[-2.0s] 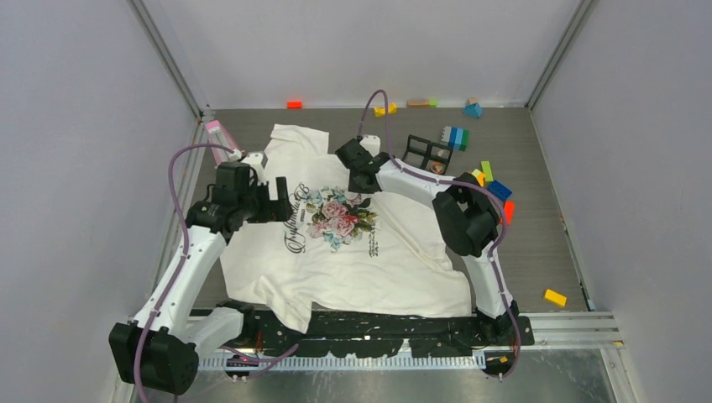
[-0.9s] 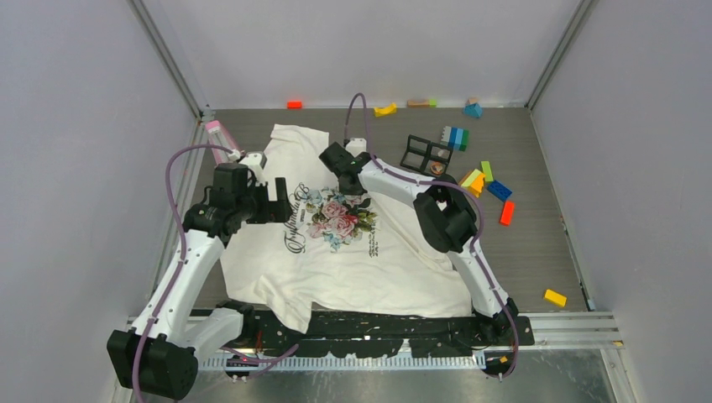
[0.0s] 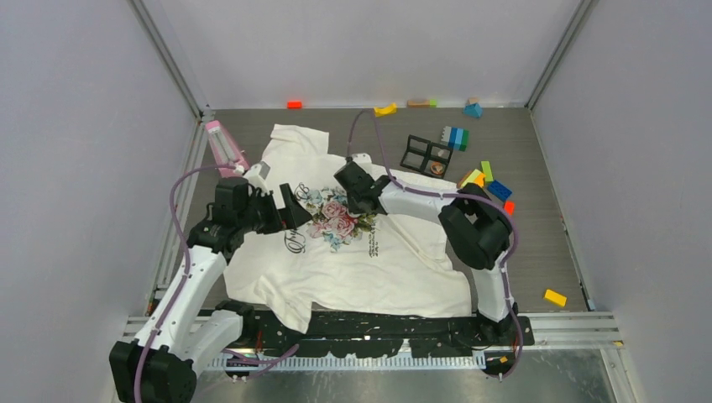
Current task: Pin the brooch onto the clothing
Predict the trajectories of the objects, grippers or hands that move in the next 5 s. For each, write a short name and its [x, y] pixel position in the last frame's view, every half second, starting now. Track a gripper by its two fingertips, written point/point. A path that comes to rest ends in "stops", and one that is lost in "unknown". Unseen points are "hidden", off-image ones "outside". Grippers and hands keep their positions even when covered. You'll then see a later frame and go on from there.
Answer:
round white brooch: hidden [339, 214] [328, 222] [326, 224] [326, 222] [326, 219] [328, 210] [332, 212] [335, 213] stops
robot's left gripper: [284, 220]/[310, 215] [307, 226]/[321, 220] [316, 226]/[322, 222] [321, 223]/[321, 222] [319, 221]/[320, 220] [321, 220]/[321, 220] [322, 205]/[322, 206] [326, 205]/[326, 205] [330, 214]/[330, 214] stops
robot's right gripper: [356, 206]/[356, 206] [341, 208]/[341, 208] [326, 215]/[326, 215] [325, 219]/[325, 219] [324, 216]/[336, 207] [329, 204]/[339, 197] [337, 206]/[343, 198] [345, 213]/[350, 200] [348, 219]/[346, 207] [344, 222]/[344, 217] [342, 226]/[341, 222]

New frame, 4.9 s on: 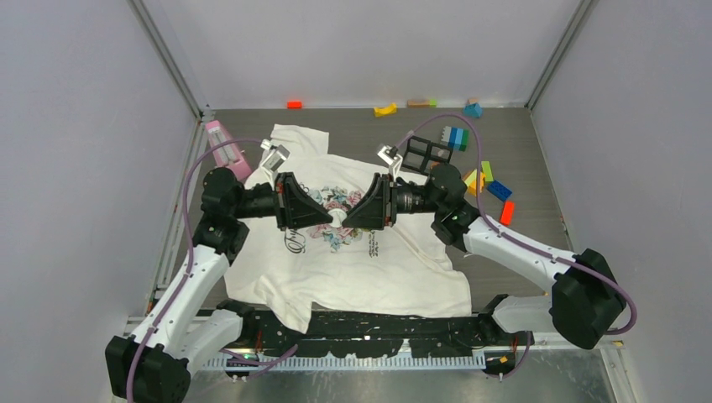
round white brooch: [336, 217] [337, 218] [336, 217] [331, 210] [326, 203] [315, 202] [313, 204] [313, 205] [313, 206] [299, 207] [267, 199]
robot's left gripper: [332, 216]/[332, 216] [333, 217]/[333, 218] [333, 217]/[333, 218] [334, 216]/[334, 217] [323, 203]/[324, 203] [312, 202]/[312, 203] [307, 204]/[308, 204] [307, 204]/[308, 204] [309, 204]/[310, 204] [298, 215]/[299, 214] [263, 201]/[264, 200]
robot's right gripper: [343, 224]/[343, 219] [340, 225]/[339, 222] [337, 223]/[336, 222] [336, 222]/[336, 221] [347, 223]/[356, 212] [408, 199]/[431, 204] [439, 231]/[458, 238] [444, 222]/[448, 224] [461, 212]/[461, 212] [469, 210]/[481, 216] [403, 195]/[425, 197]

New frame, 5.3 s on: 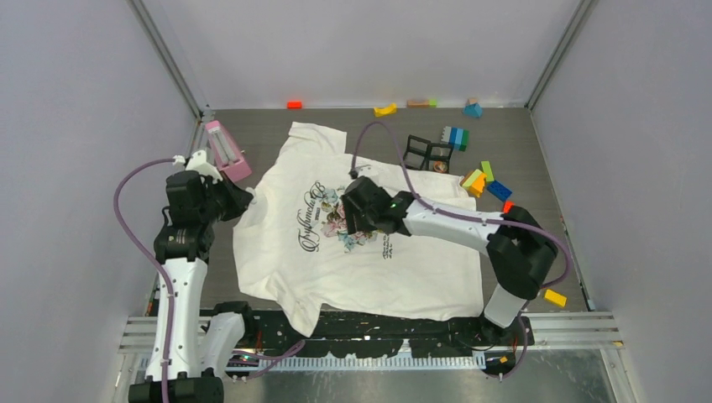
round white brooch: [250, 195] [258, 205] [260, 207] [260, 208] [257, 209] [252, 210] [255, 211] [258, 212] hidden hidden hidden
robot's left gripper: [248, 195]/[249, 194] [253, 206]/[254, 205] [254, 206]/[255, 205] [255, 207]/[256, 207] [242, 210]/[243, 209] [244, 210]/[245, 209] [248, 210]/[249, 209] [254, 212]/[255, 211] [274, 238]/[275, 237] [283, 242]/[284, 242] [289, 242]/[289, 241]
robot's right gripper: [351, 224]/[371, 219] [347, 235]/[367, 228] [360, 230]/[382, 226] [367, 233]/[389, 228] [305, 240]/[319, 230] [294, 247]/[302, 237] [292, 248]/[299, 239] [295, 243]/[296, 242] [298, 244]/[298, 244] stops

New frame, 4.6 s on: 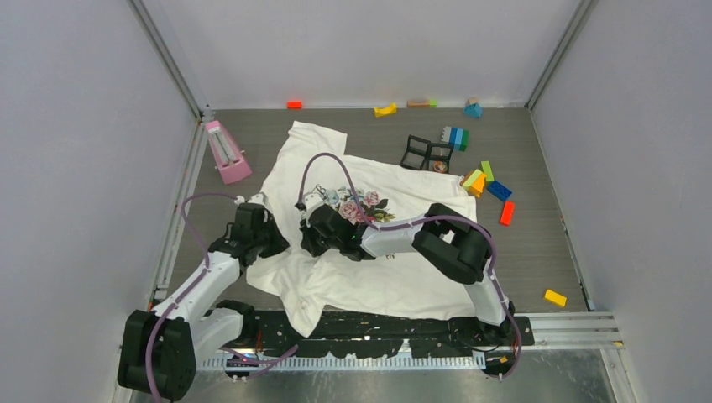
white floral T-shirt: [363, 234] [363, 234] [364, 234] [365, 234] [366, 235] [366, 235] [366, 235] [367, 236] [368, 236] [369, 236] [378, 237]
robot's left gripper: [285, 244]/[286, 243] [289, 241]/[290, 240] [290, 239]/[291, 239] [291, 244]/[292, 243] [292, 240]/[293, 240] [293, 240]/[294, 240] [296, 240]/[297, 240] [300, 242]/[301, 242] [300, 236]/[301, 236] [303, 239]/[304, 239] [314, 237]/[314, 237]
robot's right gripper: [303, 245]/[303, 245] [303, 242]/[303, 242] [303, 243]/[303, 243] [304, 242]/[304, 242] [303, 246]/[303, 246] [302, 248]/[302, 248] [302, 250]/[302, 250] [303, 253]/[303, 253] [303, 257]/[313, 248] [339, 227]/[355, 216] [353, 238]/[364, 226]

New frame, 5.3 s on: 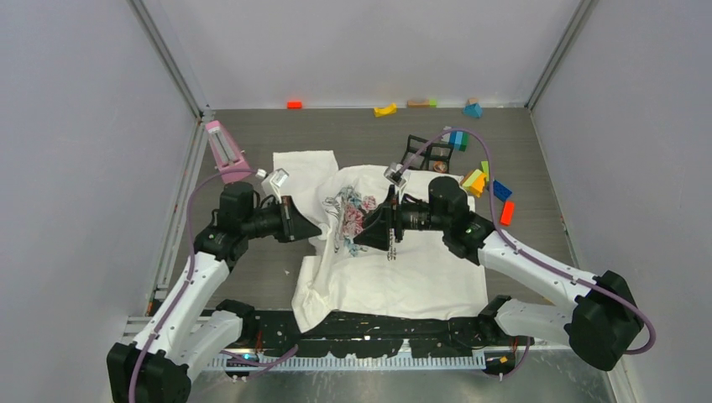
white floral T-shirt: [385, 238] [389, 247] [393, 255] stops
robot's right gripper: [355, 239]/[361, 225] [355, 243]/[357, 227] [345, 248]/[344, 236] [339, 251]/[339, 243] [336, 251]/[336, 245] [333, 246]/[333, 243] [333, 245]/[333, 243] [331, 242]/[331, 241] [331, 237]/[332, 235] stops

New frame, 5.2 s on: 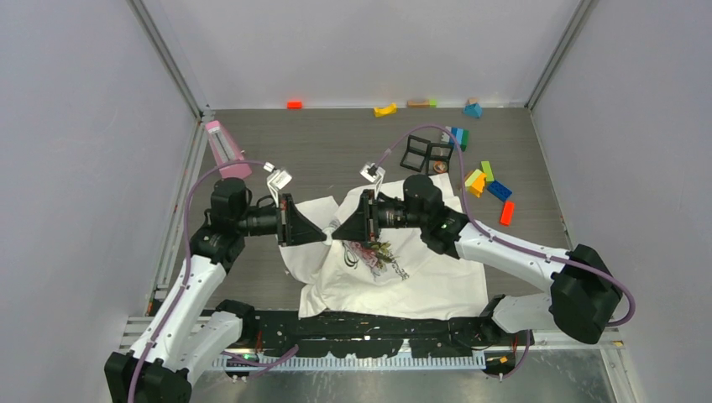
robot's left gripper: [326, 235]/[326, 235] [324, 241]/[324, 241] [294, 207]/[318, 216] [245, 186]/[278, 183] [241, 187]/[275, 185] stops
robot's right gripper: [334, 233]/[336, 230] [339, 225]/[347, 215] [371, 192]/[394, 186] [419, 167]/[441, 167] [432, 159]/[452, 161] [432, 165]/[449, 166] [435, 165]/[443, 165] [438, 162]/[439, 162] [441, 160]/[441, 160] [437, 161]/[445, 161] [434, 168]/[448, 168]

